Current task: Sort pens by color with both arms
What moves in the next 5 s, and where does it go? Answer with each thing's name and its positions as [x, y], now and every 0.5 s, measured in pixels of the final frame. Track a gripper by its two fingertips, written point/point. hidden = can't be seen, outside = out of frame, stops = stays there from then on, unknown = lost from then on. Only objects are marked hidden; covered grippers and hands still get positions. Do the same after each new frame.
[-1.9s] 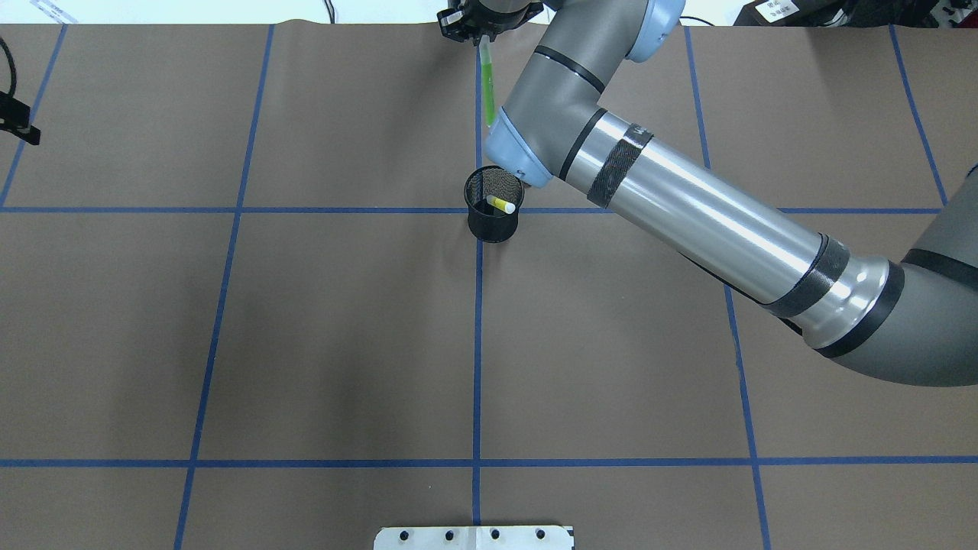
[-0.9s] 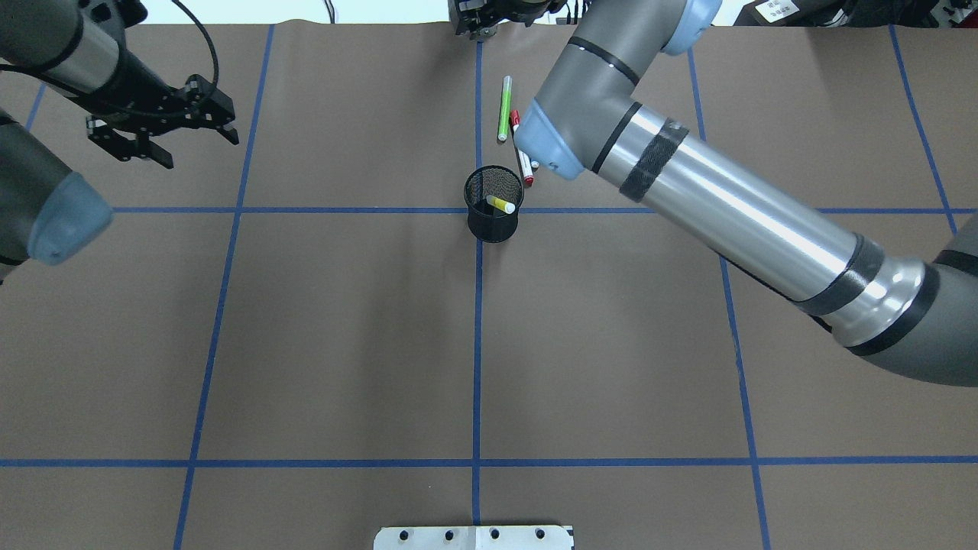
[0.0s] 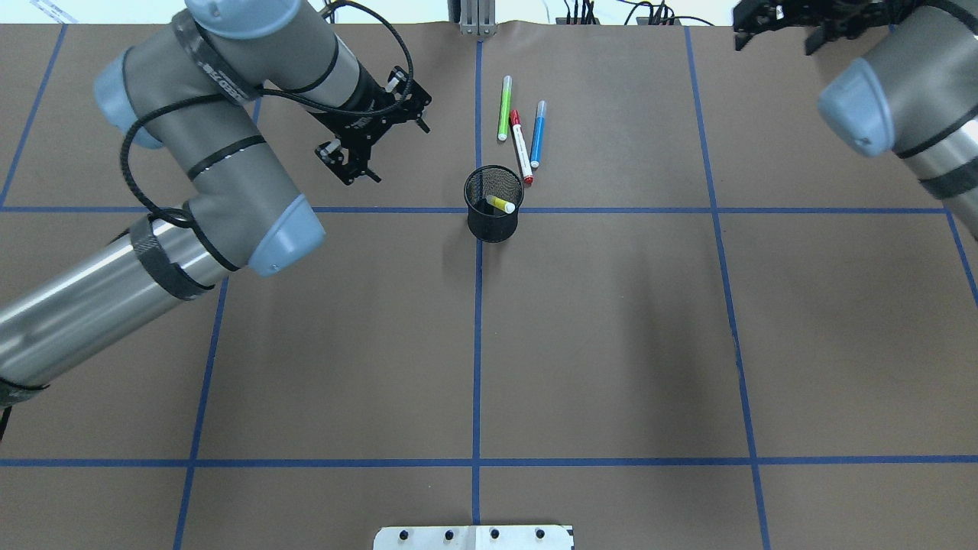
robot's left gripper: [377, 176]/[423, 131] [470, 190]/[514, 146] [486, 217]/[537, 188] [488, 229]/[530, 211] [488, 218]/[524, 203] [491, 212]/[521, 200] [496, 210]/[524, 198] [500, 209]/[522, 200] [496, 208]/[513, 202] stops
robot's right gripper: [735, 47]/[799, 51] [939, 135]/outside outside outside outside outside outside outside outside stops

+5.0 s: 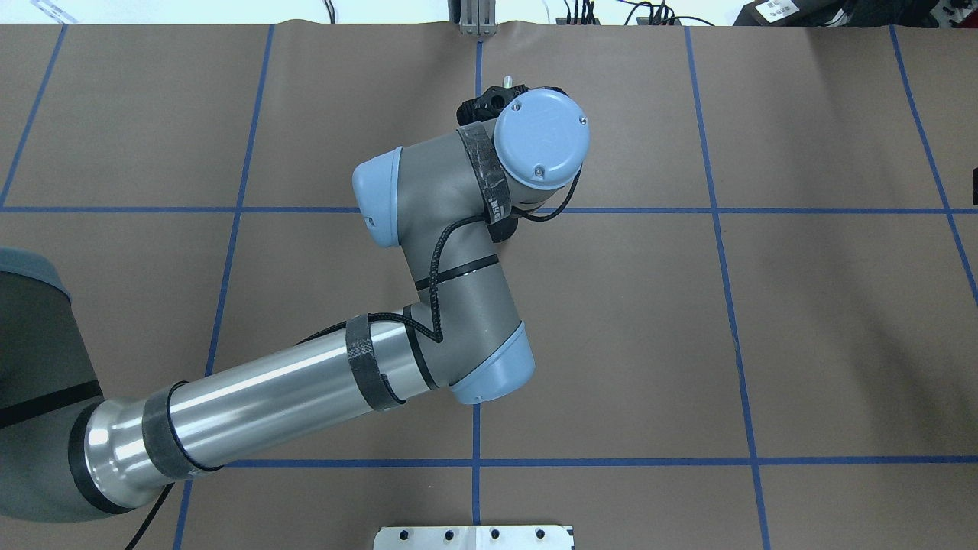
yellow marker: hidden hidden hidden hidden [472, 110] hidden [465, 137] stops
robot's left gripper: [499, 204]/[510, 201] [500, 192]/[512, 189] [496, 145]/[509, 143] [493, 109]/[504, 107] [469, 94]/[480, 92] [452, 92]/[481, 87] [431, 78]/[491, 73] [340, 96]/[406, 95] [225, 122]/[293, 123] [106, 125]/[172, 132] outside/[53, 149]
robot's right gripper: [976, 203]/outside [976, 200]/outside outside outside outside outside outside outside stops

